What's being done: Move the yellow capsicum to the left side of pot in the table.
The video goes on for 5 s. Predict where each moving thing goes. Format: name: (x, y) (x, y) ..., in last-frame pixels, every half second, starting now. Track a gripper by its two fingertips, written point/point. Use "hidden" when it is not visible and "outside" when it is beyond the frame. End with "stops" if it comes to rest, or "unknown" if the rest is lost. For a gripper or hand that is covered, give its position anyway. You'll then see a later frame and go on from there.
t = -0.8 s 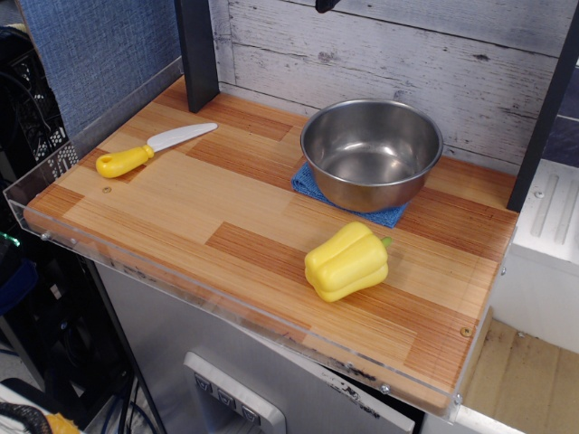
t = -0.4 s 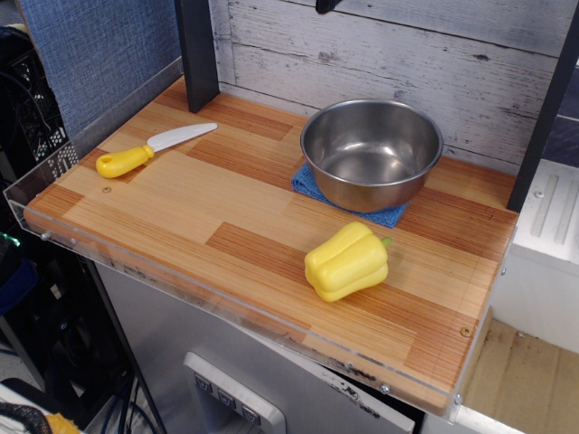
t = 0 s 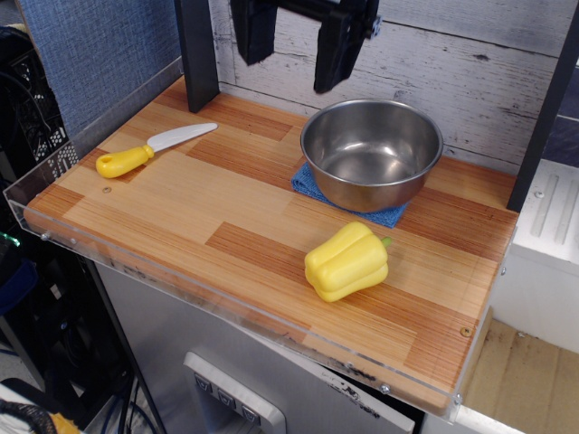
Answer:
yellow capsicum: (347, 262) (347, 262) (347, 262) (347, 262) (347, 262) (349, 265) (351, 268) (344, 230) (299, 77) (250, 37) (223, 79)
black robot gripper: (254, 61)/(326, 89) (250, 139)/(309, 178) (282, 195)/(337, 240) (309, 236)/(360, 285) (306, 251)/(354, 302) (303, 263)/(351, 313) (303, 272)/(347, 317) (299, 239)/(339, 277) (259, 97)/(307, 118) (213, 59)/(262, 73) (188, 96)/(233, 112)

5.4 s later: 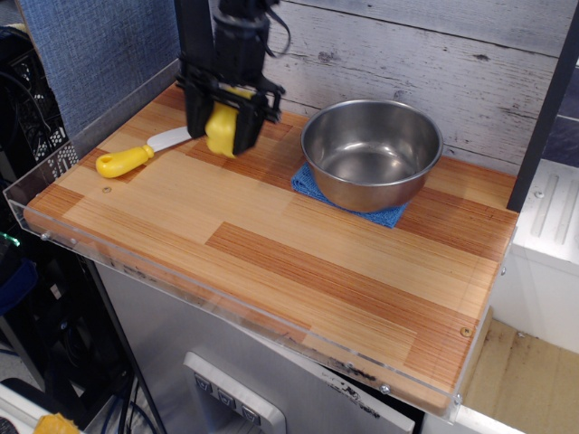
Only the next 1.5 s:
yellow capsicum: (231, 121) (246, 132) (248, 139) (248, 140)
black robot gripper: (196, 136)/(240, 153) (210, 142)/(254, 160) (203, 95)/(257, 113) outside

